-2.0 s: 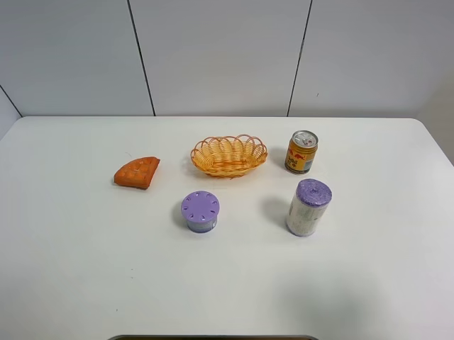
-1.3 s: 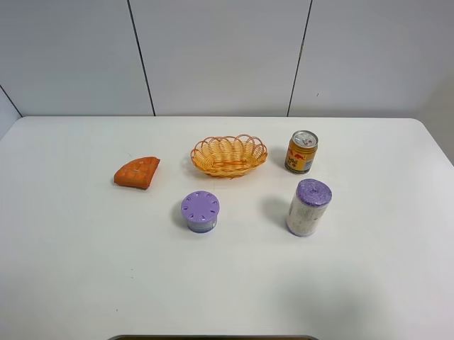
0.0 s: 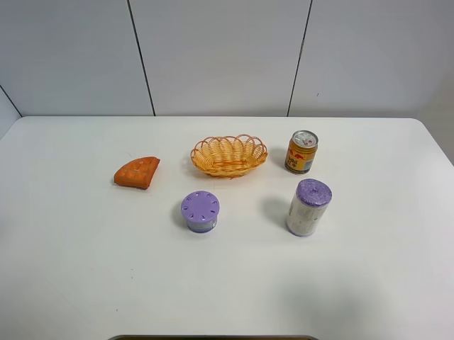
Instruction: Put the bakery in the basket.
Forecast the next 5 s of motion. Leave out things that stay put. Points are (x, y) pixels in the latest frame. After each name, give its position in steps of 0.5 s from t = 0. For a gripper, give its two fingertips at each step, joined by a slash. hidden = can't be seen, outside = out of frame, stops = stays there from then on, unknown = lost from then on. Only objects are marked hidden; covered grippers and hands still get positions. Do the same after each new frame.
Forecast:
orange waffle wedge: (137, 173) (137, 173) (137, 173) (137, 173) (137, 173) (137, 173) (137, 173) (137, 173) (136, 174) (135, 174) (137, 162)
black robot gripper: outside (51, 147)/(54, 140) (83, 142)/(87, 135) (120, 152)/(124, 146) (148, 165)/(152, 160) (153, 177)/(158, 170) (154, 179)/(158, 170) (157, 188)/(158, 173) (153, 190)/(155, 176) (150, 190)/(153, 176) (152, 178)/(155, 165)

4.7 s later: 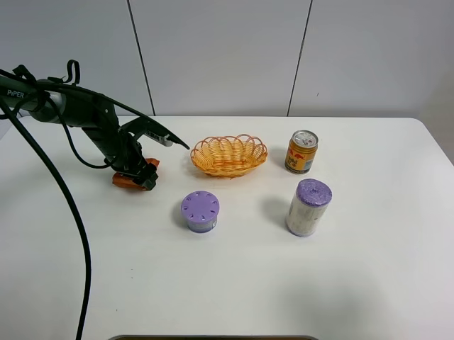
orange waffle wedge: (135, 174) (138, 156) (153, 131) (191, 114) (218, 127) (220, 134) (220, 142) (219, 149) stops
black robot gripper: (150, 190)/(153, 176) (153, 172)/(156, 158) (169, 149)/(172, 135) (207, 134)/(209, 119) (237, 146)/(236, 133) (242, 150)/(239, 138) (240, 147)/(241, 137) (236, 143)/(242, 135) (201, 127)/(207, 123) (120, 128)/(125, 122) outside

